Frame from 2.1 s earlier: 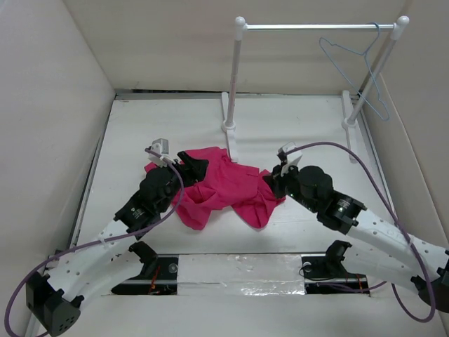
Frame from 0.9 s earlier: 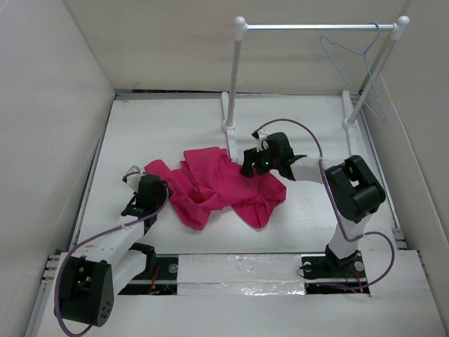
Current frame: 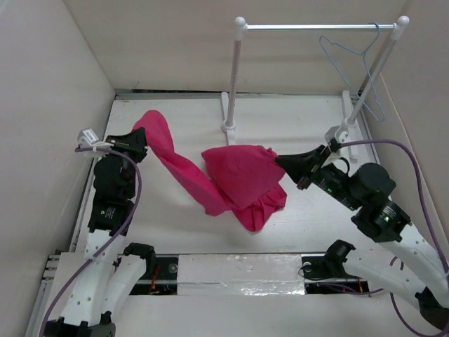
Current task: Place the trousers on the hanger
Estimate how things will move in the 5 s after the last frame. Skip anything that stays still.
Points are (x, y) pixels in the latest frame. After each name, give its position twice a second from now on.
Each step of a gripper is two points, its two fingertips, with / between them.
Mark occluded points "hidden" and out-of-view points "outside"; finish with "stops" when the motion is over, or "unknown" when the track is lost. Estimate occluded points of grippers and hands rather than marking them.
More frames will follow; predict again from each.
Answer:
pink trousers: (219, 174) (216, 178) (210, 171) (217, 179) (223, 186) (223, 186) (223, 186) (220, 187) (214, 189) (208, 190) (243, 193)
robot's left gripper: (141, 129)/(142, 127) (137, 119)/(138, 118) (109, 128)/(111, 126) (126, 119)/(128, 117) (122, 122)/(125, 121) (123, 121)/(125, 119) (125, 121)/(127, 119) (123, 121)/(125, 119) (123, 120)/(125, 118) (97, 119)/(99, 117) (111, 118)/(112, 115)
robot's right gripper: (274, 156)/(274, 156) (269, 150)/(269, 150) (227, 104)/(227, 104) (294, 145)/(294, 145) (278, 152)/(293, 148) (254, 239)/(263, 230) (257, 236)/(265, 230) (257, 235)/(265, 230) (256, 226)/(256, 226) (278, 152)/(278, 152) (334, 145)/(334, 145)

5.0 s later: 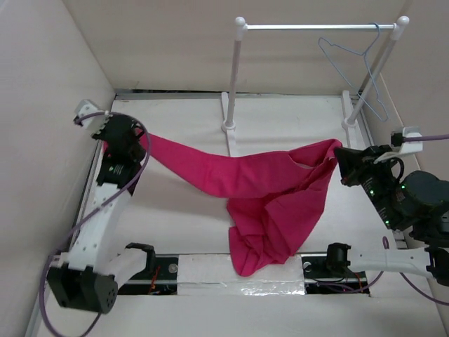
pink trousers: (243, 193) (229, 191) (237, 191) (238, 188) (240, 186) (241, 185) (240, 182) (238, 180) (235, 178) (233, 177) (227, 176)
robot's left gripper: (111, 118)/(113, 115) (95, 129)/(97, 127) (115, 138)/(117, 136) (121, 121)/(138, 109) (157, 125)/(159, 123) (218, 212)/(221, 212) (224, 247)/(235, 249) (222, 229)/(224, 229) (180, 184)/(183, 184) (180, 179)/(183, 178) (153, 166)/(156, 164)
robot's right gripper: (334, 145)/(334, 145) (331, 150)/(331, 150) (341, 136)/(341, 136) (328, 123)/(335, 125) (283, 138)/(283, 138) (255, 199)/(258, 197) (260, 201)/(265, 198) (261, 201)/(267, 198) (272, 199)/(276, 199) (276, 189)/(279, 189) (289, 182)/(295, 182)

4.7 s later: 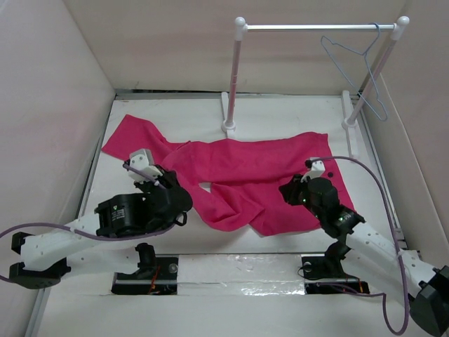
pink trousers: (232, 176) (225, 176) (220, 176) (221, 177) (221, 177) (222, 176) (222, 174) (228, 175) (237, 178) (233, 173) (229, 167)
robot's left gripper: (173, 173)/(176, 171) (137, 162)/(139, 160) (86, 152)/(87, 149) (101, 158)/(103, 156) (116, 168)/(118, 166) (128, 171)/(130, 171) (121, 176)/(123, 175) (118, 177)/(120, 176) (103, 175)/(105, 173) (96, 176)/(98, 174) (92, 167)/(93, 165)
robot's right gripper: (280, 187)/(282, 187) (291, 183)/(297, 184) (305, 178)/(316, 182) (301, 177)/(310, 183) (292, 153)/(297, 157) (316, 153)/(322, 157) (343, 192)/(349, 201) (341, 194)/(341, 194) (380, 174)/(380, 174) (380, 178)/(380, 178) (374, 170)/(374, 170)

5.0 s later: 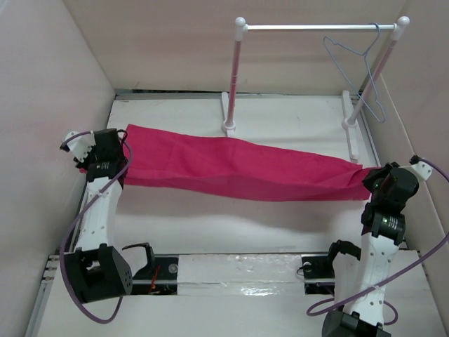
pink trousers: (229, 167) (232, 166) (234, 160) (234, 157) (233, 158) (232, 158) (230, 158) (227, 164) (225, 171) stops
robot's left gripper: (92, 167)/(93, 165) (99, 146)/(101, 144) (105, 129)/(107, 127) (118, 124)/(120, 122) (116, 133)/(132, 123) (121, 155)/(136, 144) (136, 159)/(138, 158) (129, 179)/(131, 179) (119, 153)/(129, 148) (114, 155)/(119, 149) (110, 157)/(116, 151)
robot's right gripper: (374, 170)/(374, 170) (372, 163)/(372, 163) (363, 147)/(363, 147) (356, 139)/(356, 139) (347, 124)/(361, 135) (325, 159)/(325, 159) (301, 166)/(302, 166) (307, 161)/(311, 162) (288, 173)/(288, 173) (269, 179)/(269, 179) (264, 183)/(266, 182)

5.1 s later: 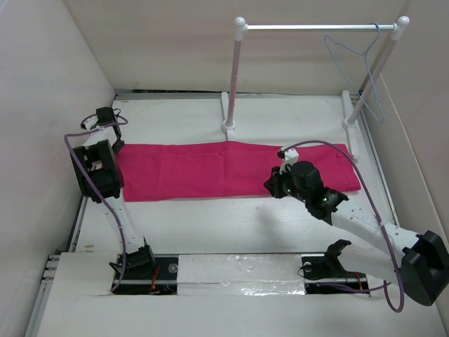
pink trousers: (225, 171) (224, 171) (222, 170) (221, 168) (221, 167) (221, 167) (216, 167) (208, 166) (216, 168) (224, 170) (248, 174)
robot's left gripper: (110, 158)/(115, 153) (108, 157)/(110, 156) (98, 146)/(99, 144) (105, 144)/(106, 142) (106, 149)/(117, 138) (201, 122)/(203, 121) (210, 164)/(212, 164) (202, 169)/(204, 169) (196, 190)/(198, 189) (230, 197)/(232, 197) (281, 203)/(284, 203)
robot's right gripper: (264, 183)/(265, 183) (266, 183)/(268, 182) (268, 179)/(270, 179) (276, 177)/(277, 177) (309, 166)/(321, 171) (335, 177)/(348, 189) (339, 178)/(345, 191) (319, 172)/(319, 173) (311, 153)/(312, 153) (328, 133)/(329, 133) (307, 117)/(308, 117)

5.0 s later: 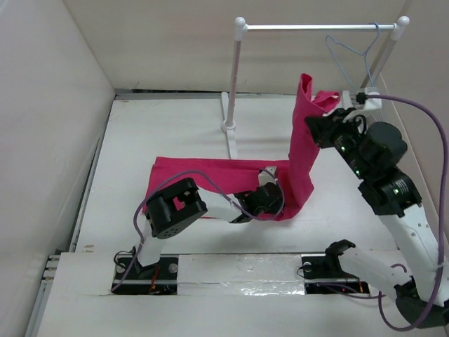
pink trousers: (248, 174) (230, 176) (209, 186) (205, 188) stops
blue wire hanger: (357, 69) (357, 69) (357, 69) (357, 69) (357, 69) (357, 69) (357, 69) (357, 69) (354, 69) (352, 66) (349, 59)
robot's left gripper: (281, 203)/(284, 203) (192, 140)/(200, 137) (147, 146)/(155, 142) (173, 162)/(181, 159) (213, 177)/(216, 177) (228, 194)/(232, 194) (235, 190)/(237, 191) (234, 187)/(239, 190) stops
robot's right gripper: (307, 117)/(307, 117) (246, 119)/(247, 119) (145, 193)/(162, 180) (209, 190)/(209, 190) (230, 199)/(230, 199) (240, 187)/(241, 187) (341, 97)/(343, 97) (359, 86)/(378, 91) (358, 87)/(372, 89) (358, 88)/(358, 88) (351, 81)/(351, 81)

